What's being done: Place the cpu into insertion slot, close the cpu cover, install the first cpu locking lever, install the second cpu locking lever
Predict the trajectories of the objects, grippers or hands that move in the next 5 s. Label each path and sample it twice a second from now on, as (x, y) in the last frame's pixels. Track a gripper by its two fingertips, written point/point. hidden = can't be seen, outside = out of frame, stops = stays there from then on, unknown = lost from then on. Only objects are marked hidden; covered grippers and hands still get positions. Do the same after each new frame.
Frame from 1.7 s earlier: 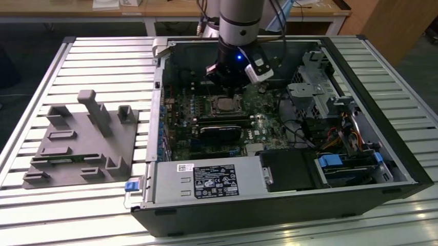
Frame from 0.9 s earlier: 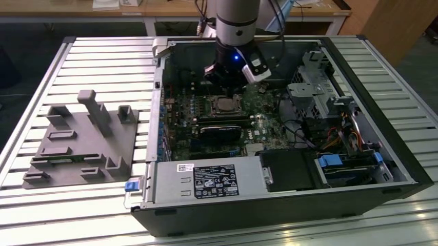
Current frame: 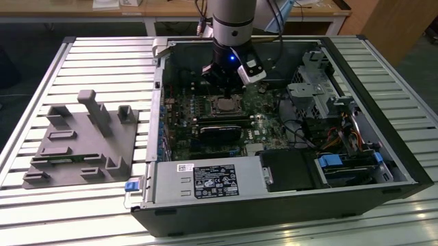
gripper: (228, 101)/(228, 101) (228, 101)/(227, 101) (227, 101)/(226, 101) (225, 101)/(225, 101) (224, 101)/(224, 101) (222, 101)/(222, 101) (218, 102)/(217, 102) (213, 102)/(213, 102) (210, 102)/(210, 102) stops

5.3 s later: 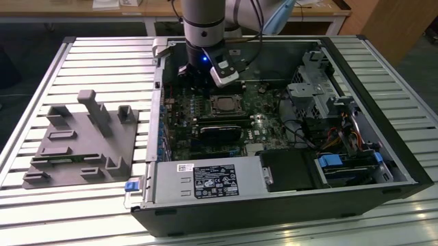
metal cpu locking lever: (204, 87) (204, 87) (204, 87) (204, 87) (204, 87) (204, 87) (205, 86) (205, 86) (207, 86) (213, 86) (218, 90)
gripper: (208, 102)/(208, 102) (206, 100)/(205, 100) (205, 98)/(205, 98) (205, 97)/(204, 97) (205, 95)/(204, 95) (204, 94)/(203, 94) (202, 92)/(202, 92) (202, 90)/(202, 90) (203, 90)/(203, 90) (208, 89)/(207, 89) (214, 89)/(214, 89)

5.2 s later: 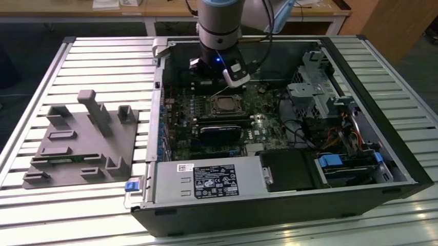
gripper: (216, 89)/(216, 89) (220, 89)/(220, 89) (221, 90)/(221, 90) (223, 91)/(223, 91) (224, 92)/(224, 92) (225, 92)/(225, 92) (227, 93)/(227, 93) (228, 93)/(227, 93) stops

